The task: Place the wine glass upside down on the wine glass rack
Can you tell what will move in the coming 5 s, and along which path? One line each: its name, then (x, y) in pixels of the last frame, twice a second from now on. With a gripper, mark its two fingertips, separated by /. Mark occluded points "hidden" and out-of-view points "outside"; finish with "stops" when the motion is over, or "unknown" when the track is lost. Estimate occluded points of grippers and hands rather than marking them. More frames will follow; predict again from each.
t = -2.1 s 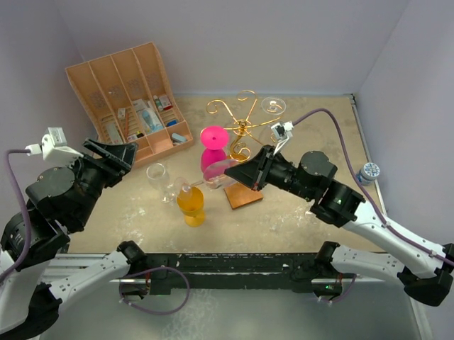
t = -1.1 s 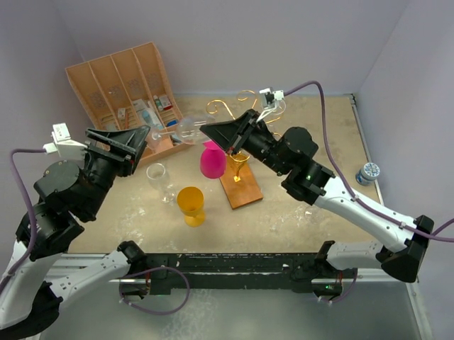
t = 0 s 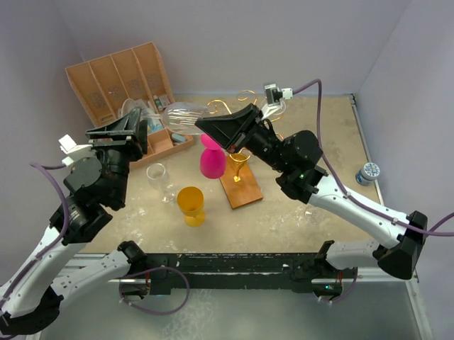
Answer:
clear wine glass: (172, 118) (169, 122) (172, 131) (177, 143) (190, 153) (203, 161) (206, 165) (212, 167) (229, 174) (250, 181) (256, 177)
robot's left gripper: (144, 119)/(140, 108) (142, 107)/(142, 106) (131, 99)/(131, 99) (142, 102)/(143, 102) (195, 122)/(196, 123) (210, 131)/(211, 132) (216, 136)/(216, 137) (213, 136)/(216, 142) (195, 137)/(201, 147) (183, 142)/(192, 150) (181, 139)/(191, 145)
robot's right gripper: (197, 121)/(197, 121) (194, 129)/(194, 128) (202, 145)/(208, 136) (209, 155)/(218, 139) (204, 154)/(209, 136) (198, 154)/(200, 144) (197, 150)/(197, 150) (204, 154)/(204, 153) (223, 161)/(223, 160) (251, 170)/(252, 169) (252, 164)/(253, 163)

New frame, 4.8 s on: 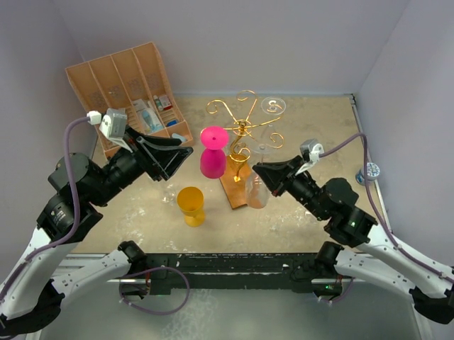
clear wine glass: (258, 178) (253, 174) (245, 173) (239, 173) (236, 175) (237, 175) (238, 175) (239, 172) stops
robot's left gripper: (182, 140)/(192, 146) (182, 138)/(192, 143) (190, 135)/(200, 140) (185, 135)/(195, 140) (184, 135)/(194, 140) (181, 135)/(192, 140) (181, 135)/(191, 140) (179, 138)/(192, 143) (177, 140)/(191, 145) (172, 142)/(186, 147) (170, 143)/(184, 148)
robot's right gripper: (255, 164)/(256, 164) (250, 162)/(250, 162) (243, 159)/(243, 159) (236, 162)/(236, 161) (231, 166)/(231, 165) (235, 165)/(235, 164) (239, 163)/(240, 163) (236, 164)/(240, 161) (238, 173)/(252, 164) (257, 172)/(273, 166) (285, 150)/(303, 155)

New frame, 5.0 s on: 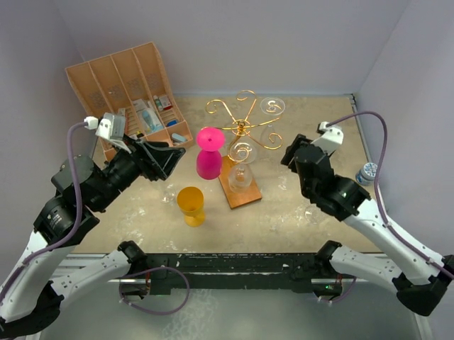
clear champagne flute: (324, 200) (324, 200) (324, 200) (325, 200) (325, 197) (322, 187) (331, 172) (349, 139) (346, 118) (334, 113) (322, 113)
robot's left gripper: (170, 143)/(184, 148) (166, 145)/(180, 150) (170, 146)/(184, 150) (168, 146)/(182, 150) (167, 146)/(182, 150) (168, 144)/(182, 148) (181, 127)/(193, 131) (203, 99)/(206, 96) (243, 95)/(244, 90) (283, 98)/(288, 90) (281, 90)/(286, 79)
robot's right gripper: (290, 148)/(307, 153) (317, 162)/(329, 170) (323, 173)/(332, 181) (322, 177)/(330, 187) (323, 181)/(324, 183) (326, 179)/(326, 179) (337, 165)/(337, 166) (365, 137)/(365, 137) (369, 123)/(369, 123) (357, 122)/(357, 122) (343, 122)/(343, 122)

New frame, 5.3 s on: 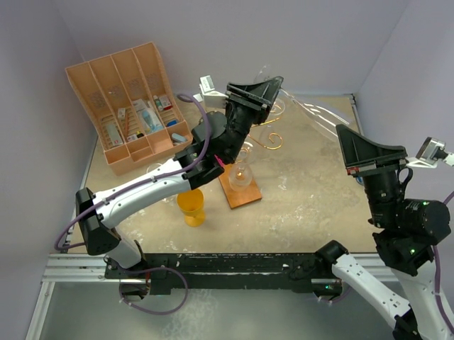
clear champagne flute: (316, 113) (307, 114) (295, 117) (282, 139) (271, 165) (269, 172) (269, 173) (269, 173) (280, 174) (291, 172) (288, 165)
robot's left gripper: (277, 84)/(279, 78) (273, 80)/(273, 79) (267, 77)/(267, 76) (268, 92)/(268, 91) (278, 124)/(278, 124) (282, 136)/(282, 136) (282, 135)/(283, 136) (284, 136)/(284, 137) (272, 136)/(280, 144) (223, 127)/(235, 134) (195, 128)/(208, 133)
robot's right gripper: (339, 123)/(339, 123) (328, 132)/(328, 132) (319, 144)/(330, 143) (322, 158)/(341, 149) (308, 151)/(324, 140) (280, 153)/(290, 142) (266, 153)/(272, 144) (265, 150)/(266, 148) (282, 149)/(283, 148) (293, 152)/(294, 152) (290, 147)/(291, 147)

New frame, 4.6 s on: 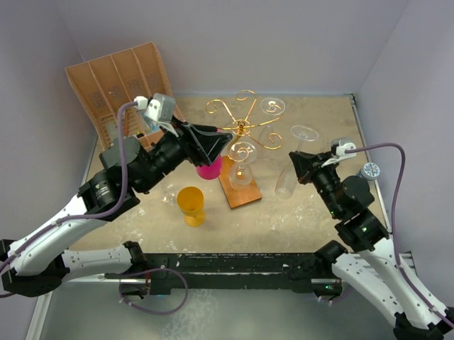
clear champagne flute: (291, 170) (287, 164) (279, 161) (272, 160) (268, 161) (263, 163) (265, 165) (268, 167) (269, 165) stops
robot's left gripper: (217, 128)/(229, 134) (193, 128)/(206, 133) (187, 130)/(200, 134) (184, 131)/(198, 134) (184, 131)/(198, 135) (185, 132)/(199, 135) (183, 132)/(196, 135) (182, 132)/(195, 135) (181, 132)/(195, 135) (181, 134)/(195, 136) (179, 146)/(196, 149)
robot's right gripper: (293, 151)/(294, 151) (290, 145)/(291, 144) (278, 142)/(279, 141) (273, 142)/(274, 141) (267, 144)/(268, 144) (261, 148)/(262, 147) (264, 150)/(265, 150) (268, 151)/(269, 151) (270, 151)/(271, 150) (266, 148)/(269, 147) (262, 156)/(277, 146)

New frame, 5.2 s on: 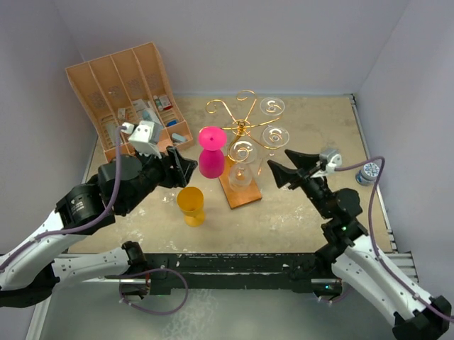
yellow goblet: (192, 205) (192, 205) (192, 205) (193, 204) (172, 165) (139, 136) (136, 142) (141, 153) (141, 156) (135, 142) (135, 121)
pink goblet: (212, 154) (212, 154) (212, 154) (212, 154) (206, 149) (190, 134) (186, 138) (197, 145) (215, 152) (210, 153) (209, 154)
robot's left gripper: (177, 158)/(195, 162) (172, 198)/(185, 197) (175, 201)/(180, 201) (179, 199)/(179, 199) (154, 165)/(155, 165) (120, 136)/(120, 136) (118, 143)/(118, 143) (121, 156)/(122, 156) (128, 161)/(128, 161) (114, 144)/(114, 144) (113, 129)/(114, 129)
robot's right gripper: (269, 160)/(285, 150) (293, 152)/(308, 151) (298, 148)/(311, 147) (298, 142)/(310, 143) (299, 137)/(308, 136) (294, 123)/(302, 122) (291, 123)/(298, 123) (289, 124)/(296, 123) (289, 124)/(296, 123) (278, 121)/(287, 120) (261, 120)/(269, 118)

